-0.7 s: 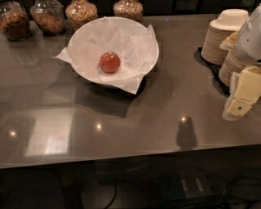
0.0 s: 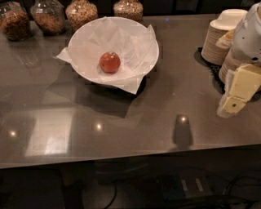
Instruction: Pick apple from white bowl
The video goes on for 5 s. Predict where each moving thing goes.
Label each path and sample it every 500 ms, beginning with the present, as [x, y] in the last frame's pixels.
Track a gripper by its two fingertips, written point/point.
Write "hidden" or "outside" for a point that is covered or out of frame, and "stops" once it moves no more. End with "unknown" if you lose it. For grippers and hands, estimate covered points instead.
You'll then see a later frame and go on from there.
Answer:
robot gripper with yellow fingers: [223, 114]/[217, 44] [197, 103]/[198, 40] [171, 93]/[179, 37] [142, 79]/[155, 30] [127, 72]/[142, 27] [119, 69]/[134, 26] [115, 70]/[129, 29] [111, 68]/[124, 33] [108, 69]/[120, 39] [105, 72]/[117, 43] [104, 72]/[115, 45]

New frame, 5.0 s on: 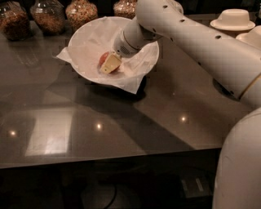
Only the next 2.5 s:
red apple: [110, 62] [110, 63] [109, 63] [108, 62] [109, 55] [110, 50]
robot gripper with yellow fingers: [104, 72]/[115, 45] [104, 71]/[113, 50] [105, 71]/[112, 54] [104, 70]/[111, 54] [105, 63]/[112, 46] [107, 58]/[113, 41]

